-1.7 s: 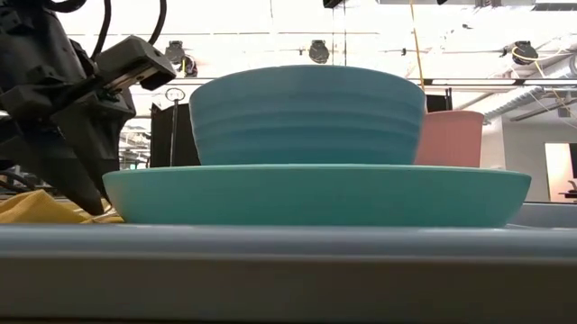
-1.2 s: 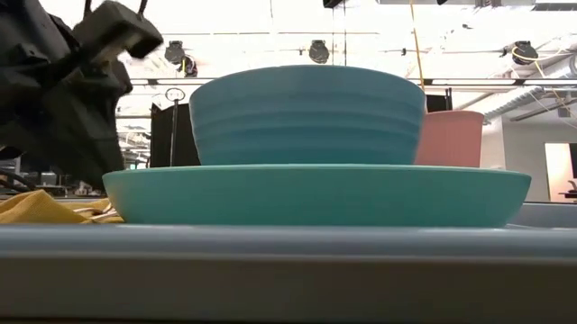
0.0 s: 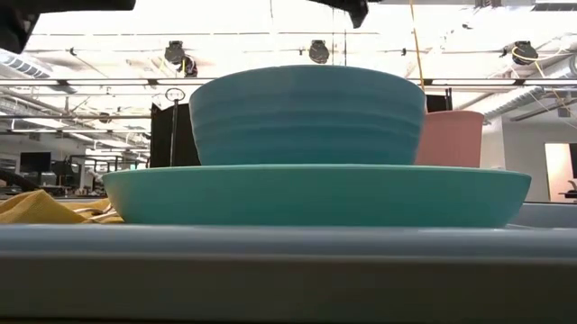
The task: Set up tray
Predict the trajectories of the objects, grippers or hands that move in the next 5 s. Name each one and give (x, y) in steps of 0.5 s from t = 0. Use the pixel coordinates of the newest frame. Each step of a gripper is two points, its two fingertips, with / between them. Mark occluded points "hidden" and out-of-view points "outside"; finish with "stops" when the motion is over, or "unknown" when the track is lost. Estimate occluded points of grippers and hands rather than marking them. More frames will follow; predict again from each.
robot's left gripper: (133, 1)/outside (162, 21)/(165, 12) (178, 22)/(182, 16) (194, 12)/(198, 6) (196, 2)/outside stops
robot's right gripper: outside outside outside (484, 49)/(488, 58) (565, 133)/(573, 137) outside outside outside outside outside outside

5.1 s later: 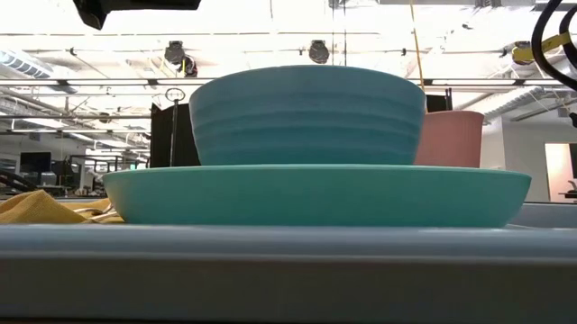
knife with cream handle: hidden hidden hidden hidden (549, 174) (539, 157) (501, 125) (456, 45) (440, 18) hidden hidden
robot's left gripper: (199, 1)/outside (199, 1)/outside (198, 0)/outside (199, 0)/outside (199, 0)/outside (199, 0)/outside (201, 3)/outside (235, 20)/(238, 14) outside outside outside
robot's right gripper: outside outside outside outside outside (517, 153)/(518, 154) (479, 104)/(480, 106) (450, 19)/(451, 21) outside outside outside

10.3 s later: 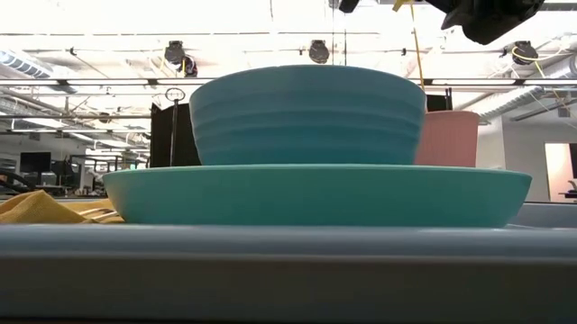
robot's left gripper: outside (214, 22)/(223, 30) (219, 118)/(220, 119) (189, 166)/(192, 165) (170, 185)/(181, 182) (162, 205)/(170, 207) (163, 212)/(166, 214) (176, 209)/(177, 210) (216, 141)/(217, 139) outside outside

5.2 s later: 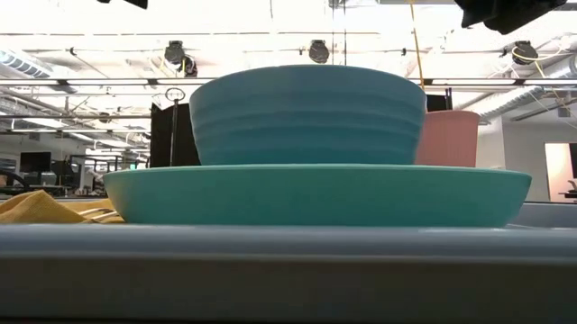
robot's left gripper: outside outside outside outside outside outside outside outside outside outside (294, 15)/outside

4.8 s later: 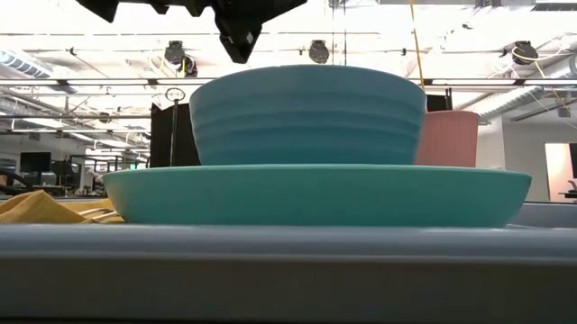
knife with cream handle: hidden hidden hidden hidden hidden hidden hidden hidden (195, 14) (145, 20) (106, 27)
robot's left gripper: outside (286, 14)/outside outside outside outside outside outside outside (216, 21)/(217, 14) (149, 38)/(151, 25) (73, 71)/(77, 55)

